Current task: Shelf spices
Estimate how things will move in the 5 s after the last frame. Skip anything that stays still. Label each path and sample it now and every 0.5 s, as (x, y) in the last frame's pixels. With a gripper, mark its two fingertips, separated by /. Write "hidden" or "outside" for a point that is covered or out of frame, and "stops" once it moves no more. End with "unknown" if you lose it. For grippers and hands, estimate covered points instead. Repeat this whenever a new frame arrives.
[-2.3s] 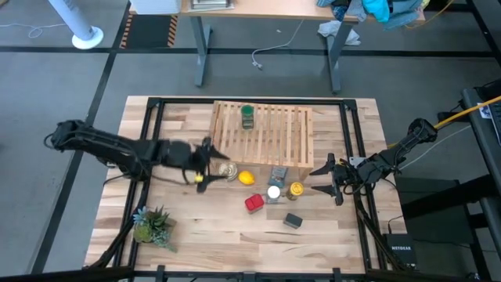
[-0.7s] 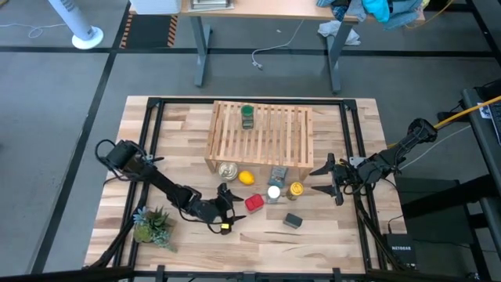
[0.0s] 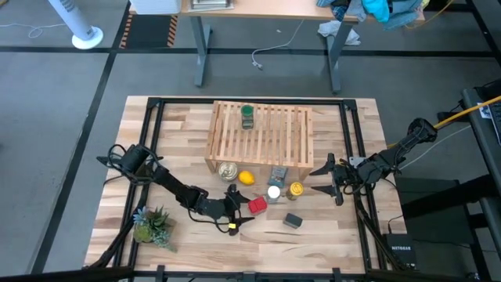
red-lidded spice container: (258, 206) (258, 205) (257, 208) (254, 195) (243, 158) (232, 125) (230, 124) stops
robot's left gripper: (254, 202)/(255, 217) (257, 196)/(259, 210) (258, 203)/(259, 212) (258, 193)/(259, 202) (244, 150)/(246, 160) (232, 120)/(235, 128) (228, 122)/(231, 130) (227, 119)/(230, 129) (225, 115)/(229, 128) (213, 120)/(216, 135) (236, 183)/(233, 199)

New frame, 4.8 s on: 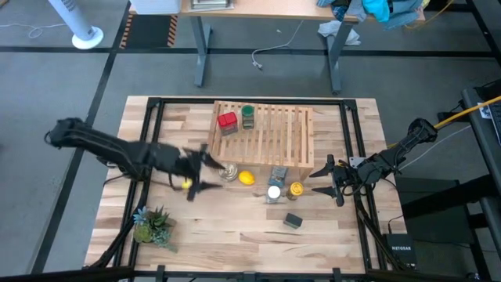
robot's left gripper: (225, 167)/(222, 183) (250, 196)/(247, 211) (265, 202)/(263, 217) (278, 207)/(275, 222) (278, 209)/(275, 224) (278, 213)/(273, 228) (277, 205)/(273, 220) (254, 183)/(253, 199) (222, 155)/(225, 171) (202, 141)/(207, 155) (200, 146)/(205, 159)
robot's right gripper: (312, 189)/(309, 177) (312, 189)/(309, 177) (311, 189)/(309, 177) (312, 189)/(309, 177) (311, 189)/(309, 177) (316, 200)/(311, 187) (322, 203)/(314, 190) (323, 201)/(315, 189) (315, 186)/(311, 174) (304, 193)/(302, 179) (293, 218)/(292, 205)

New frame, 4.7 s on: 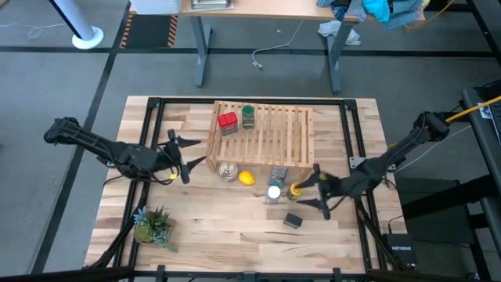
dark spice tin: (293, 221) (293, 221) (293, 221) (290, 220) (289, 218) (289, 217) (287, 217) (282, 219) (264, 205) (249, 170) (243, 146)
yellow-lidded spice jar: (295, 191) (295, 191) (295, 191) (295, 191) (295, 191) (294, 191) (291, 190) (285, 190) stops
robot's right gripper: (297, 202)/(295, 188) (294, 219)/(295, 207) (298, 220)/(303, 210) (290, 227)/(294, 217) (289, 223)/(293, 212) (287, 220)/(291, 210) (287, 223)/(291, 212) (281, 223)/(282, 217) (266, 208)/(266, 202) (249, 173)/(248, 166) (247, 145)/(246, 138)

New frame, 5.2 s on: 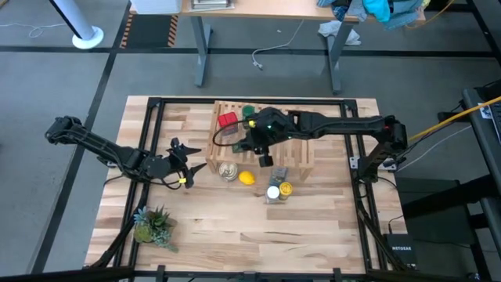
robot's left gripper: (202, 151)/(207, 164) (202, 152)/(207, 164) (202, 152)/(207, 165) (202, 152)/(207, 165) (202, 152)/(207, 165) (202, 152)/(207, 165) (203, 154)/(207, 167) (211, 168)/(214, 181) (224, 179)/(226, 193) (235, 186)/(236, 200) (257, 191)/(258, 205)
robot's right gripper: (244, 148)/(243, 142) (243, 146)/(242, 140) (246, 144)/(245, 138) (244, 146)/(243, 134) (241, 140)/(240, 129) (242, 137)/(241, 125) (258, 145)/(258, 133) (287, 185)/(289, 172) (311, 192)/(315, 181) (311, 192)/(315, 185) (309, 193)/(313, 186)

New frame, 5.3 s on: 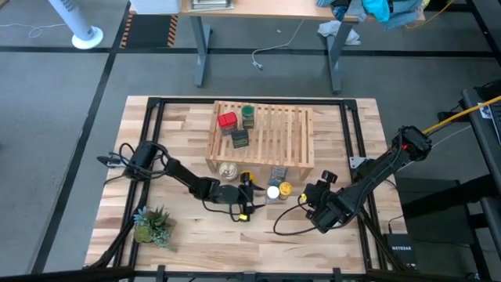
yellow-lidded spice jar: (285, 190) (285, 190) (284, 190) (284, 190) (282, 188) (282, 187) (282, 187) (278, 187) (273, 187) (269, 186) (268, 187)
white-lidded spice jar: (272, 194) (272, 194) (272, 194) (272, 194) (271, 192) (269, 190) (270, 191) (266, 190) (261, 189) (257, 188) (254, 188)
robot's left gripper: (265, 191)/(265, 205) (268, 190)/(268, 204) (268, 190)/(268, 204) (268, 189)/(268, 202) (266, 186)/(266, 199) (265, 186)/(266, 199) (266, 187)/(267, 201) (265, 192)/(265, 206) (256, 187)/(258, 201) (247, 181)/(251, 193) (238, 183)/(244, 194)
robot's right gripper: (307, 194)/(310, 187) (302, 196)/(306, 188) (292, 197)/(295, 189) (285, 203)/(287, 195) (276, 208)/(278, 200) (275, 207)/(277, 199) (272, 208)/(274, 200) (269, 206)/(272, 198) (260, 208)/(262, 200) (259, 212)/(261, 204) (261, 216)/(263, 207)

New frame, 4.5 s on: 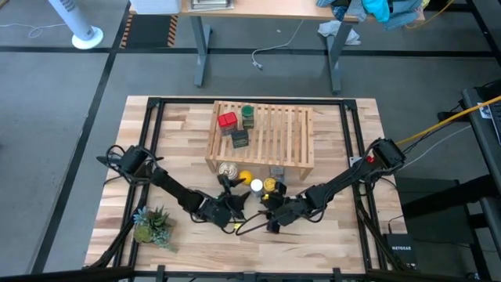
potted succulent plant: (154, 228) (154, 228) (152, 228) (149, 229) (146, 233) stops
robot's left gripper: (247, 181)/(251, 193) (238, 183)/(244, 194) (209, 172)/(217, 184) (187, 162)/(195, 174) (188, 161)/(196, 173) (184, 149)/(193, 160) (179, 140)/(189, 152) (214, 166)/(214, 184) (223, 176)/(216, 191) (216, 177)/(210, 191) (213, 180)/(207, 193)
robot's right gripper: (259, 212)/(261, 204) (261, 216)/(263, 207) (283, 198)/(285, 189) (303, 182)/(306, 174) (304, 180)/(307, 172) (303, 178)/(307, 170) (303, 177)/(307, 169) (303, 177)/(306, 169) (301, 183)/(304, 174) (298, 188)/(301, 180) (295, 188)/(298, 181)

